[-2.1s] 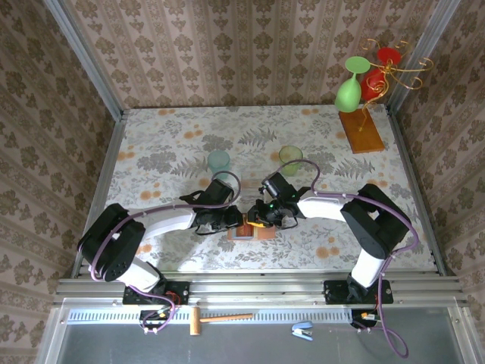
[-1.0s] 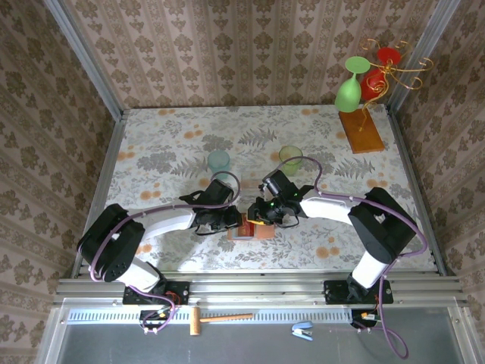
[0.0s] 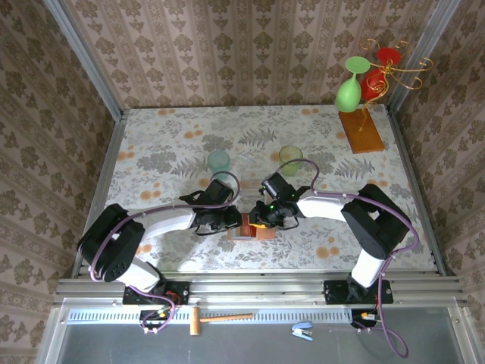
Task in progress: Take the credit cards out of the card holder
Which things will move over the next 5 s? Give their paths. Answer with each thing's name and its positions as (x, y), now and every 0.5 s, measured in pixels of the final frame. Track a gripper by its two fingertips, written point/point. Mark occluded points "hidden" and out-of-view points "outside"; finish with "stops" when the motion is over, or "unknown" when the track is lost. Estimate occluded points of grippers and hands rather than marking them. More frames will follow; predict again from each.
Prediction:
red VIP card: (248, 224) (248, 224) (249, 224) (249, 224) (249, 224) (249, 224) (253, 224) (259, 220) (260, 206) (262, 189) (260, 183)
robot's left gripper: (237, 224)/(240, 223) (237, 224)/(240, 223) (240, 221)/(242, 221) (239, 224)/(241, 224) (239, 225)/(241, 224) (239, 225)/(241, 224) (238, 225)/(240, 224) (239, 222)/(241, 221) (230, 215)/(233, 213) (222, 215)/(225, 213) (219, 216)/(222, 215)
robot's right gripper: (251, 223)/(255, 224) (251, 220)/(255, 221) (254, 219)/(258, 220) (255, 221)/(259, 222) (255, 223)/(258, 224) (255, 221)/(256, 222) (261, 220)/(262, 221) (265, 218)/(265, 218) (264, 201)/(264, 201) (265, 185)/(265, 185) (259, 172)/(259, 172)

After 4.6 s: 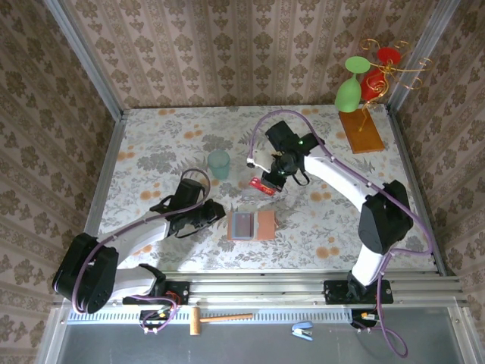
robot's left gripper: (221, 215)/(224, 213) (219, 216)/(222, 214) (217, 215)/(220, 213) (215, 215)/(218, 213) (215, 215)/(218, 213) (216, 217)/(219, 215) (220, 214)/(223, 212) (226, 218)/(229, 217) (229, 223)/(231, 222) stops
robot's right gripper: (264, 182)/(264, 182) (259, 171)/(259, 171) (256, 176)/(256, 176) (258, 184)/(258, 184) (257, 188)/(257, 186) (254, 182)/(255, 177) (252, 177)/(256, 172) (252, 185)/(257, 184) (249, 199)/(254, 199) (239, 214)/(246, 215) (237, 221)/(246, 222)

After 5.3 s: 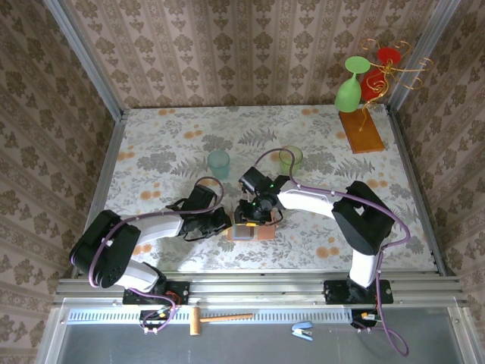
robot's left gripper: (230, 226)/(231, 225) (230, 226)/(231, 225) (230, 226)/(231, 225) (229, 226)/(230, 225) (233, 220)/(236, 219) (238, 219)/(242, 216) (238, 222)/(243, 219) (236, 222)/(243, 218) (239, 221)/(243, 219) (246, 214)/(252, 210) (257, 219)/(268, 213)
robot's right gripper: (238, 223)/(247, 224) (241, 226)/(249, 227) (244, 224)/(252, 226) (245, 223)/(252, 225) (246, 223)/(252, 225) (247, 222)/(252, 225) (247, 222)/(252, 224) (247, 222)/(252, 224) (247, 221)/(253, 224) (256, 210)/(262, 213) (269, 204)/(275, 208)

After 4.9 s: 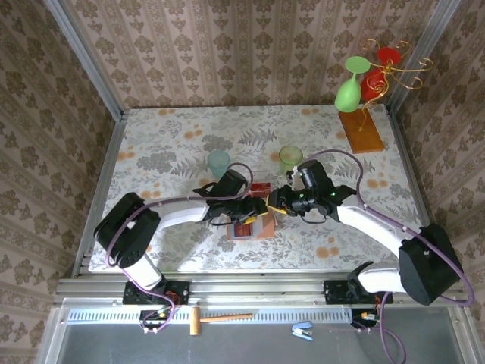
robot's left gripper: (256, 217)/(266, 212) (260, 219)/(272, 213) (258, 214)/(269, 207) (244, 211)/(255, 204) (231, 222)/(240, 216) (235, 221)/(239, 218) (234, 224)/(237, 222) (234, 224)/(237, 222) (232, 223)/(235, 221) stops
robot's right gripper: (267, 203)/(273, 206) (274, 207)/(281, 211) (274, 209)/(280, 212) (260, 206)/(267, 209) (246, 211)/(252, 214) (246, 217)/(250, 218) (245, 222)/(249, 223) stops

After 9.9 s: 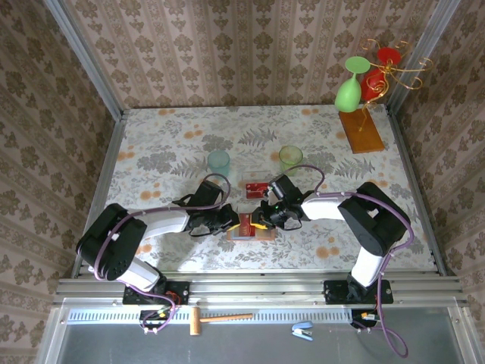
red VIP card: (247, 225) (249, 224) (256, 225) (258, 225) (256, 224) (256, 224) (257, 218) (256, 204) (256, 190) (257, 183) (259, 183)
robot's left gripper: (238, 224)/(239, 223) (238, 224)/(239, 223) (237, 223)/(238, 223) (237, 223)/(238, 223) (237, 223)/(239, 222) (237, 223)/(239, 222) (237, 221)/(238, 220) (230, 219)/(232, 218) (223, 216)/(225, 214) (218, 218)/(220, 216) (215, 220)/(217, 219)
robot's right gripper: (252, 223)/(254, 224) (255, 221)/(257, 222) (263, 223)/(265, 223) (263, 221)/(265, 222) (256, 220)/(259, 221) (259, 221)/(261, 221) (261, 216)/(261, 216) (259, 201)/(259, 201) (258, 186)/(258, 186) (261, 177)/(261, 177) (261, 179)/(261, 179)

